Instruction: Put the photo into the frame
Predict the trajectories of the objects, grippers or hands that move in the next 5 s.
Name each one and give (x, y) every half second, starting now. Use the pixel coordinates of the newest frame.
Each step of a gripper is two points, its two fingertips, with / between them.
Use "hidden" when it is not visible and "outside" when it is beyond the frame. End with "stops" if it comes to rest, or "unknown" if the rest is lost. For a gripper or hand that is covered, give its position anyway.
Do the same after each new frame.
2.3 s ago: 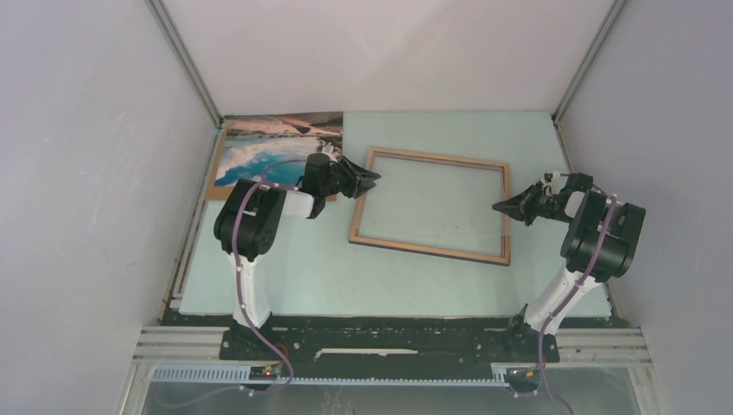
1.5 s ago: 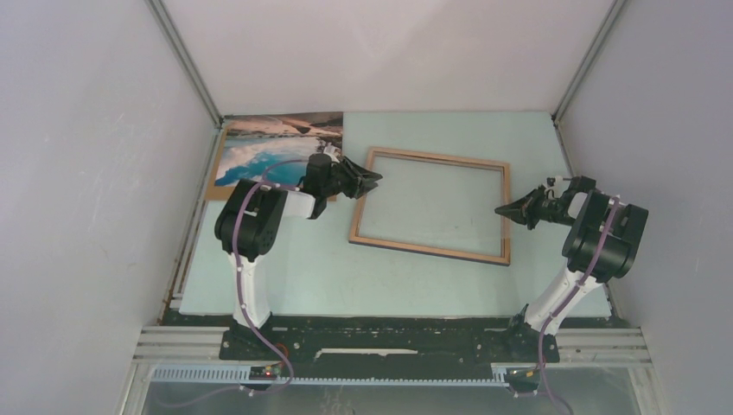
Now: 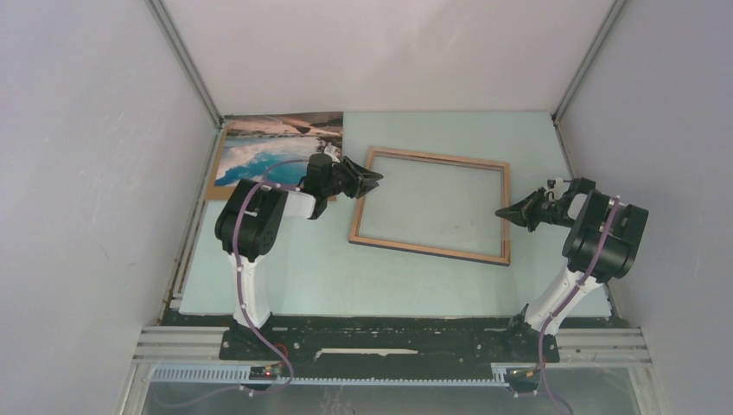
robot's left gripper: (379, 182)/(382, 176) (380, 182)/(382, 176) (379, 185)/(380, 182) (375, 190)/(375, 190) (375, 187)/(375, 187) (374, 181)/(374, 181) (373, 180)/(373, 180) (372, 183)/(372, 183) (371, 186)/(371, 186) (370, 182)/(370, 182) (370, 177)/(370, 177)

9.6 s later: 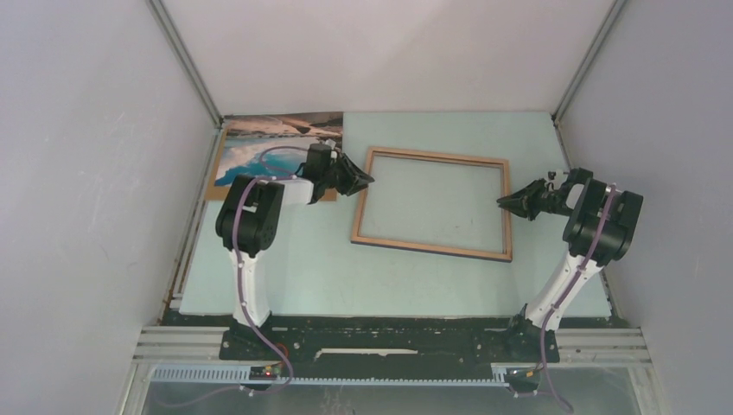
wooden picture frame: (435, 202) (435, 197) (434, 197) (425, 198) (423, 198) stops
clear acrylic sheet: (434, 199) (434, 195) (433, 195) (424, 194) (422, 193) stops
robot's left gripper: (368, 184)/(372, 179) (368, 180)/(373, 174) (357, 176)/(369, 166) (350, 181)/(365, 169) (347, 184)/(362, 171) (342, 184)/(359, 170) (343, 185)/(359, 171) (339, 193)/(357, 180) (388, 240)/(412, 235) stops
robot's right gripper: (498, 200)/(499, 203) (497, 190)/(497, 190) (495, 189)/(495, 189) (486, 181)/(486, 181) (483, 177)/(483, 177) (482, 176)/(482, 176) (479, 166)/(479, 166) stops

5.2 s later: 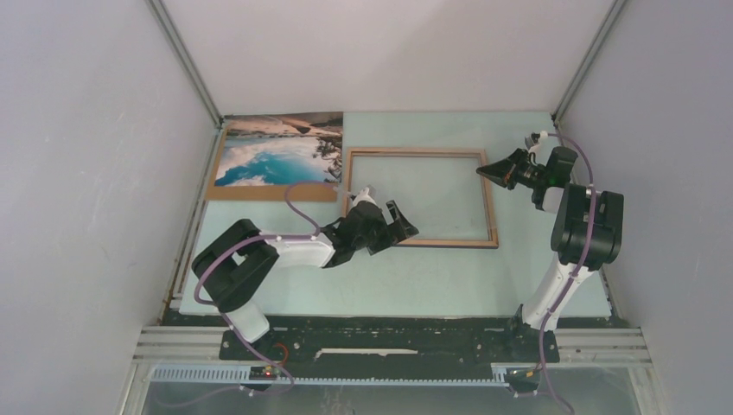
robot's left gripper: (392, 240)/(415, 229) (389, 235)/(411, 222) (389, 234)/(411, 222) (370, 217)/(392, 208) (317, 196)/(335, 178) (326, 199)/(344, 182) (333, 209)/(350, 192) (336, 204)/(352, 188) (338, 203)/(353, 186) (335, 198)/(351, 181) (338, 185)/(357, 171)
robot's right gripper: (477, 169)/(477, 169) (478, 169)/(478, 169) (475, 167)/(475, 167) (475, 169)/(475, 169) (474, 172)/(475, 176) (472, 172)/(472, 172) (471, 166)/(471, 166) (470, 161)/(470, 161) (468, 152)/(468, 152) (467, 148)/(467, 148) (492, 158)/(492, 158)

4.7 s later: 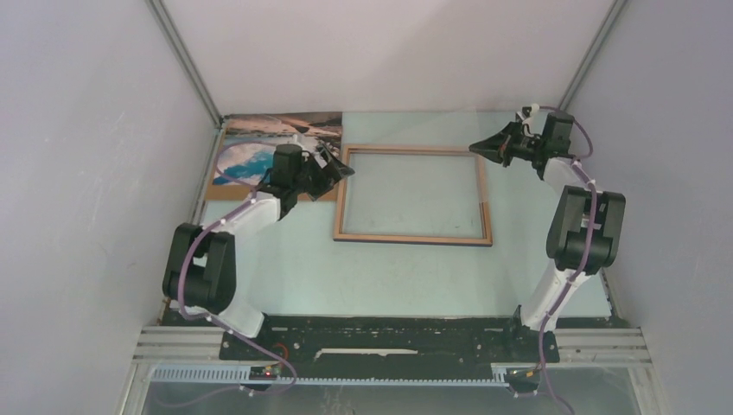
clear acrylic sheet: (411, 178) (413, 189) stops
robot's left gripper: (334, 186)/(352, 171) (352, 180)/(373, 167) (364, 188)/(386, 177) (367, 190)/(388, 179) (370, 198)/(393, 187) (373, 216)/(394, 202) (376, 214)/(393, 198) (378, 200)/(390, 185) (380, 204)/(389, 193) (384, 193)/(388, 187) (385, 190)/(386, 188)
robot's right gripper: (472, 147)/(472, 147) (504, 174)/(504, 174) (512, 191)/(512, 191) (512, 198)/(513, 203) (517, 205)/(518, 207) (517, 203)/(517, 203) stops

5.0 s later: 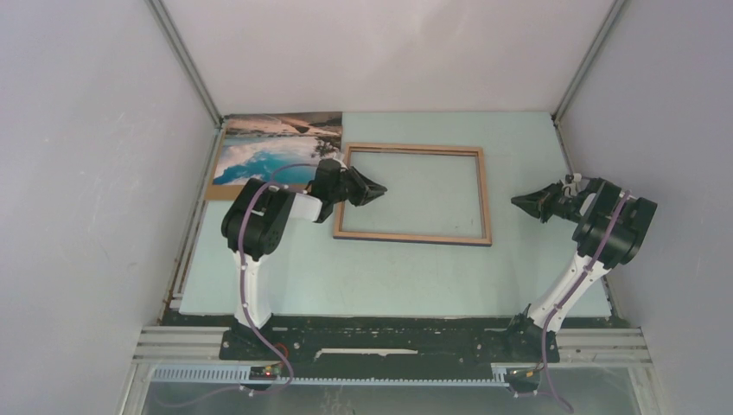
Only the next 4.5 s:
robot's left gripper: (385, 191)/(386, 189) (381, 193)/(382, 191) (366, 190)/(367, 190) (355, 195)/(355, 195) (351, 198)/(351, 198) (352, 184)/(352, 184) stops
robot's right gripper: (514, 199)/(514, 199) (512, 197)/(512, 197) (498, 192)/(498, 192) (487, 185)/(487, 185) (485, 183)/(485, 183) (486, 185)/(486, 185) (487, 184)/(487, 184) stops

